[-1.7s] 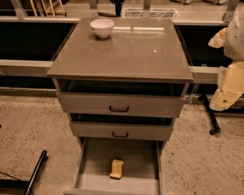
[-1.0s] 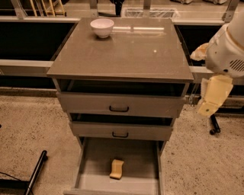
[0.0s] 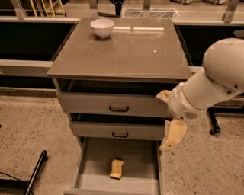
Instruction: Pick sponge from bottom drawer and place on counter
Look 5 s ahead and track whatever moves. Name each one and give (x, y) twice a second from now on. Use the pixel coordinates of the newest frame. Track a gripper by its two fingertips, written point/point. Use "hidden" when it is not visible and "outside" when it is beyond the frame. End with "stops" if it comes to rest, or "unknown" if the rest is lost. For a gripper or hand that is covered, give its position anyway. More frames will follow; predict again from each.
robot gripper: (157, 96)/(160, 150) (154, 107)/(159, 159) (149, 119)/(155, 169) (145, 128)/(151, 175) (143, 128)/(151, 176) (132, 136)/(140, 180) (126, 140)/(135, 182) (124, 142)/(133, 182) (120, 149)/(130, 187) (116, 155)/(126, 191) (116, 156)/(122, 189)

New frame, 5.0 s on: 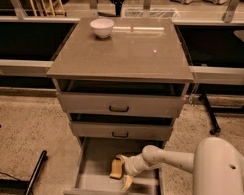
yellow sponge: (117, 169) (117, 169) (117, 169) (117, 169) (116, 169) (115, 168) (113, 166) stops
robot gripper: (116, 156)/(122, 189) (117, 157)/(117, 189) (117, 159)/(113, 189) (116, 159)/(112, 188) (114, 162)/(111, 183) (111, 164)/(111, 177) (110, 163)/(110, 169) (111, 159)/(111, 161) (112, 159)/(112, 161) (113, 162)/(114, 164) (113, 166)/(113, 183)

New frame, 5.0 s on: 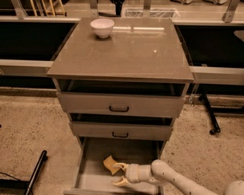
yellow sponge: (112, 165) (112, 165) (112, 165) (112, 165) (112, 165) (111, 166) (109, 168) (109, 169) (112, 169) (110, 169) (112, 159)
robot gripper: (113, 166)/(113, 183) (117, 163)/(114, 192) (119, 161)/(112, 193) (119, 158)/(110, 189) (117, 158)/(108, 184) (113, 161)/(108, 178) (111, 165)/(110, 172) (112, 165)/(112, 169) (115, 165)/(116, 169) (113, 166)/(114, 169) (115, 155)/(116, 159)

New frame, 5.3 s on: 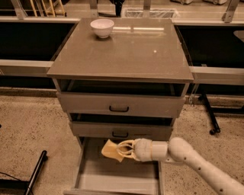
yellow sponge: (114, 151) (116, 141) (115, 135) (113, 125) (114, 102) (114, 76) (112, 56) (109, 51) (106, 46) (108, 51) (111, 55)
robot gripper: (117, 146)/(117, 150) (118, 136)/(118, 140) (116, 131)/(117, 134) (115, 121)/(115, 124) (116, 97)/(116, 100) (117, 70)/(117, 74) (116, 50)/(117, 54) (112, 45)/(112, 49) (108, 39)/(106, 44) (119, 36)/(110, 55) (130, 33)/(113, 66)

